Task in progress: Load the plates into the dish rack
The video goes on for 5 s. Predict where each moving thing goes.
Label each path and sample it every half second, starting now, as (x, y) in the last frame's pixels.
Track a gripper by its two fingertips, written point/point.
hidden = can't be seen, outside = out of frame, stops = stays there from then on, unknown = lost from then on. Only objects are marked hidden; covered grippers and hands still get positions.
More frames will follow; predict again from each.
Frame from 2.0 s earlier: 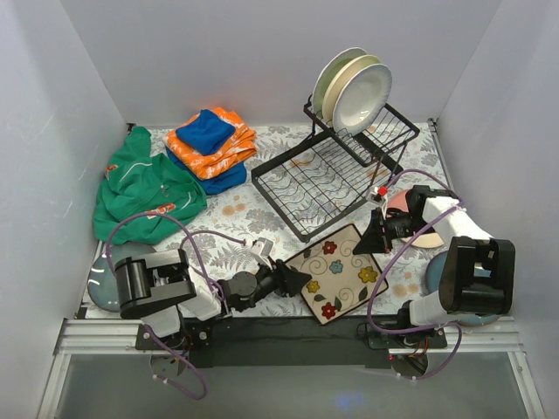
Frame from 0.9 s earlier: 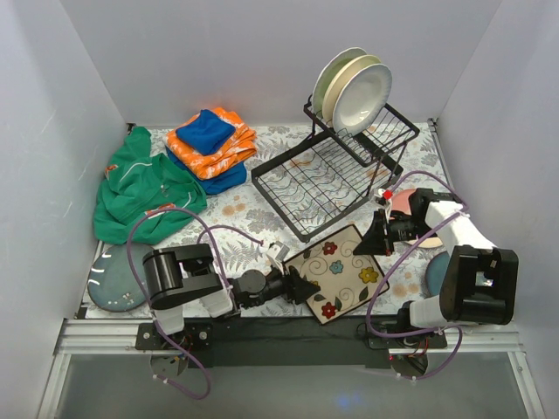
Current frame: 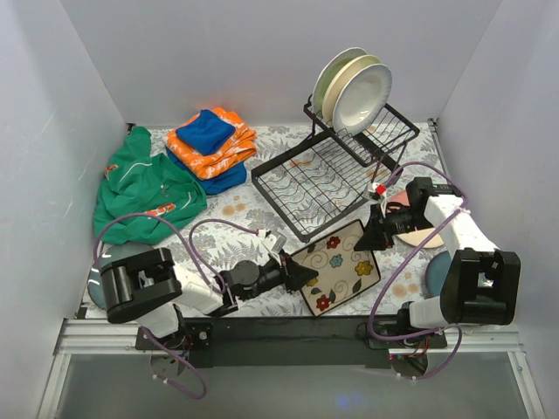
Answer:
square floral plate: (336, 267) (331, 252) (324, 249) (330, 216) (342, 162) (361, 118) (373, 89) (380, 87) (381, 79) (381, 86) (381, 92)
robot's left gripper: (316, 269)/(319, 271) (310, 253)/(313, 256) (300, 248)/(303, 251) (304, 216)/(308, 220) (318, 163)/(323, 166) (335, 117)/(340, 120) (354, 89)/(359, 91) (358, 80)/(363, 83) (358, 80)/(362, 83) (359, 87)/(363, 90) (361, 89)/(365, 92)
robot's right gripper: (354, 247)/(354, 244) (359, 248)/(366, 228) (372, 226)/(389, 203) (389, 217)/(417, 204) (392, 219)/(420, 210) (388, 222)/(414, 211) (379, 231)/(402, 219) stops

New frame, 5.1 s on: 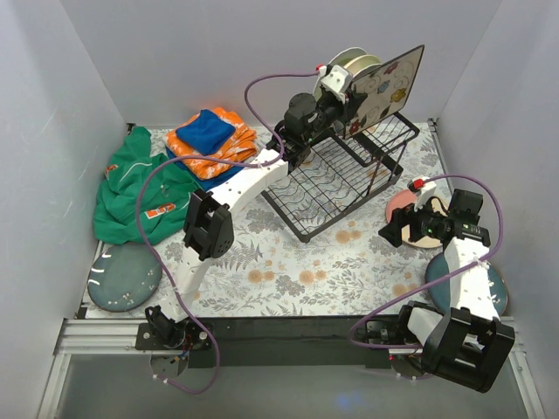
square floral plate: (381, 93) (378, 89) (377, 92) (376, 94) (372, 95) (368, 96) stops
robot's left gripper: (361, 89)/(365, 92) (358, 84)/(363, 87) (359, 87)/(363, 90) (357, 92)/(362, 95) (346, 67)/(358, 73) (337, 51)/(356, 60) (291, 83)/(319, 95) (258, 195)/(278, 198) (253, 225)/(269, 223) (256, 239)/(270, 234) (254, 251)/(268, 242)
robot's right gripper: (380, 231)/(401, 218) (379, 231)/(401, 219) (379, 231)/(400, 219) (380, 231)/(401, 219) (379, 231)/(400, 219) (380, 230)/(401, 219) (390, 234)/(412, 220) (417, 256)/(442, 239) (419, 276)/(444, 260) (401, 252)/(421, 230) (397, 249)/(407, 236)

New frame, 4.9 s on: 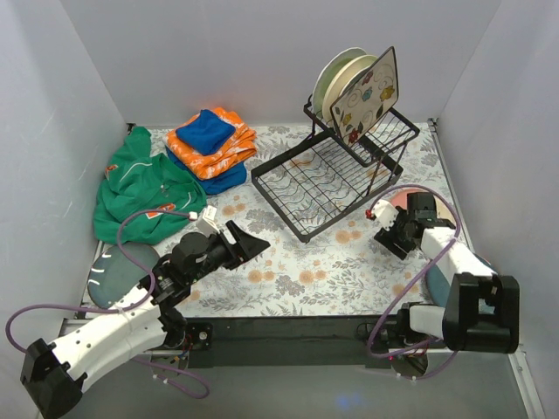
pink and cream round plate: (422, 217) (421, 218) (397, 221) (357, 241) (333, 271) (324, 278) (321, 278) stops
robot's left gripper: (255, 250)/(268, 242) (254, 250)/(267, 242) (252, 252)/(265, 244) (252, 253)/(265, 244) (247, 260)/(260, 248) (246, 272)/(260, 260) (263, 278)/(276, 270) (281, 281)/(291, 278) (284, 281)/(286, 280) stops
robot's right gripper: (395, 250)/(407, 233) (397, 236)/(398, 235) (382, 242)/(382, 241) (354, 269)/(354, 268) (339, 306)/(338, 306) (324, 316)/(318, 304) (336, 274)/(335, 253) (348, 258)/(355, 239) (336, 289)/(333, 262) (326, 291)/(323, 264) (310, 313)/(301, 284)

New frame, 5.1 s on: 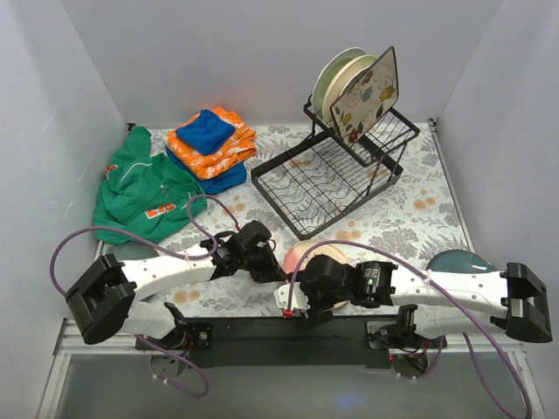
pink and cream round plate: (319, 277) (319, 276) (319, 274) (316, 267) (315, 264) (314, 264) (311, 268) (307, 275) (306, 276) (309, 270) (309, 261)
robot's left gripper: (284, 278)/(286, 276) (284, 279)/(286, 278) (285, 280)/(287, 278) (281, 277)/(283, 276) (280, 288)/(293, 279) (287, 278)/(299, 269) (285, 271)/(290, 266) (284, 274)/(288, 272) (286, 275)/(290, 273) (291, 264)/(295, 264) (299, 250)/(303, 253)
robot's right gripper: (307, 313)/(299, 284) (309, 314)/(306, 286) (315, 310)/(313, 284) (314, 289)/(313, 282) (312, 289)/(311, 282) (307, 286)/(307, 278) (296, 292)/(296, 284) (300, 313)/(298, 303) (333, 244)/(343, 214) (351, 236)/(368, 210) (353, 230)/(363, 198)

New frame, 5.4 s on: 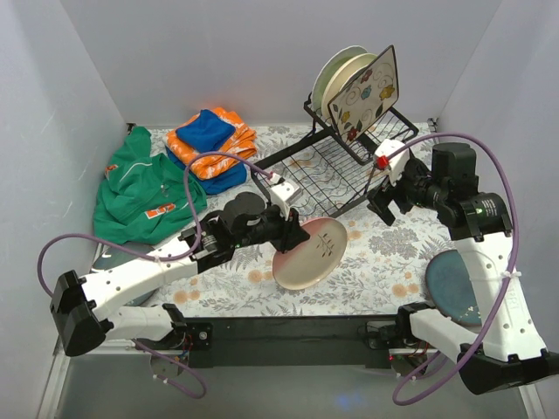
pink and cream round plate: (309, 253) (320, 210) (334, 170) (349, 130) (362, 108) (370, 99) (372, 94) (374, 91) (375, 89) (381, 96) (382, 100)
robot's left gripper: (306, 232)/(310, 236) (315, 189)/(319, 193) (328, 144)/(332, 148) (339, 103)/(344, 107) (350, 84)/(355, 87) (358, 80)/(363, 84) (360, 72)/(365, 76) (360, 73)/(364, 77) (364, 72)/(368, 76) (372, 76)/(376, 81) (375, 85)/(380, 90)
robot's right gripper: (368, 205)/(388, 176) (393, 192)/(423, 176) (397, 196)/(428, 185) (398, 201)/(428, 193) (388, 212)/(414, 203) (381, 222)/(404, 212) (377, 228)/(398, 217) stops

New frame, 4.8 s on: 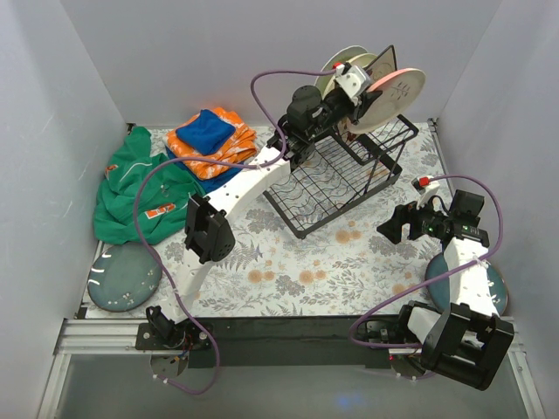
pink and cream round plate: (385, 101) (379, 99) (378, 100) (378, 106) (376, 105) stops
robot's left gripper: (377, 85)/(381, 90) (373, 84)/(378, 89) (372, 83)/(376, 88) (373, 92)/(377, 97) (370, 89)/(374, 93) (369, 90)/(374, 94) (370, 96)/(375, 100) (368, 83)/(382, 95) (365, 72)/(384, 87) (341, 51)/(363, 66) (296, 96)/(320, 111)

